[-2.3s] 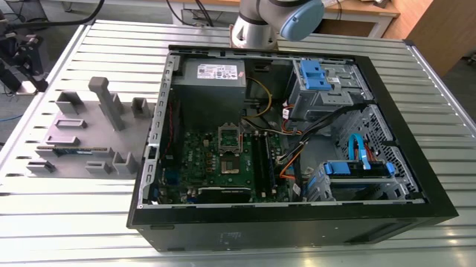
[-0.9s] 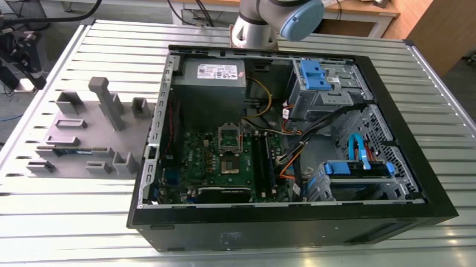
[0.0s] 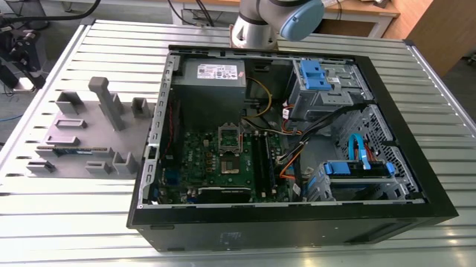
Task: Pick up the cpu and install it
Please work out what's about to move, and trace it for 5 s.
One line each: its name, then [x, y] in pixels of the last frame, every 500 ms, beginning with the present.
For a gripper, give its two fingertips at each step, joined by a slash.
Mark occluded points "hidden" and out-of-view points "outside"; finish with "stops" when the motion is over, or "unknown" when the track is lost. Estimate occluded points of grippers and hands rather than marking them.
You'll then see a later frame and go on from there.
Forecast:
square silver CPU chip: [25, 85] [24, 84] [23, 84] [23, 83] [22, 82] [21, 81] [20, 80] [19, 78] [18, 77] stops
gripper: [47, 91]/[25, 92] [47, 91]/[25, 91] [46, 90]/[24, 91] [46, 90]/[24, 90] [45, 89]/[24, 90] [44, 88]/[22, 88] [43, 86]/[21, 87] [42, 85]/[20, 85] stops

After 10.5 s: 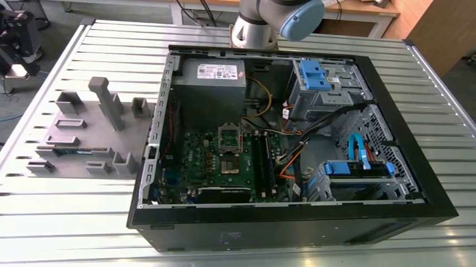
square silver CPU chip: [16, 71] [17, 71] [18, 71] [18, 71] [21, 71] [26, 71] [30, 71] [31, 70] [28, 67] [26, 65] [25, 63]
gripper: [41, 79]/[18, 79] [42, 79]/[19, 79] [43, 78]/[20, 78] [43, 78]/[20, 78] [43, 78]/[20, 78] [49, 78]/[26, 78] [53, 78]/[31, 78] [53, 78]/[30, 78] [51, 74]/[28, 75] [48, 71]/[25, 71] [48, 71]/[25, 71]

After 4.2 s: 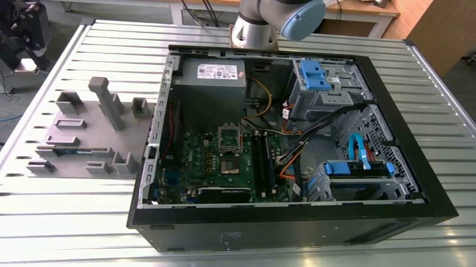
square silver CPU chip: [27, 66] [25, 64] [26, 63] [28, 63] [31, 63] [36, 63] [43, 64] [48, 64] [54, 65] [60, 65] [66, 65]
gripper: [50, 73]/[26, 73] [48, 71]/[25, 71] [48, 71]/[25, 71] [50, 71]/[26, 71] [54, 71]/[30, 71] [59, 71]/[36, 71] [65, 71]/[42, 71] [71, 71]/[47, 71] [76, 71]/[53, 72] [81, 71]/[58, 72] [86, 71]/[63, 72]

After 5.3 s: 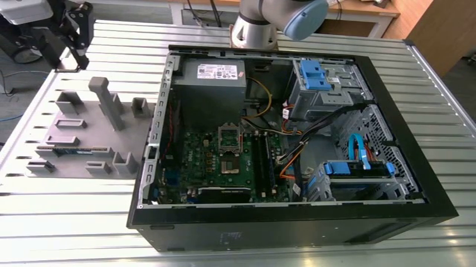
square silver CPU chip: [68, 65] [72, 65] [76, 65] [81, 66] [85, 66] [89, 66] [93, 66] [97, 66] [100, 67] [104, 67] [107, 67]
gripper: [88, 71]/[65, 72] [92, 71]/[69, 72] [96, 72]/[73, 72] [100, 72]/[77, 72] [104, 72]/[81, 72] [108, 72]/[85, 72] [112, 72]/[89, 72] [115, 72]/[93, 72] [119, 72]/[96, 72] [122, 72]/[99, 72] [125, 72]/[102, 72]

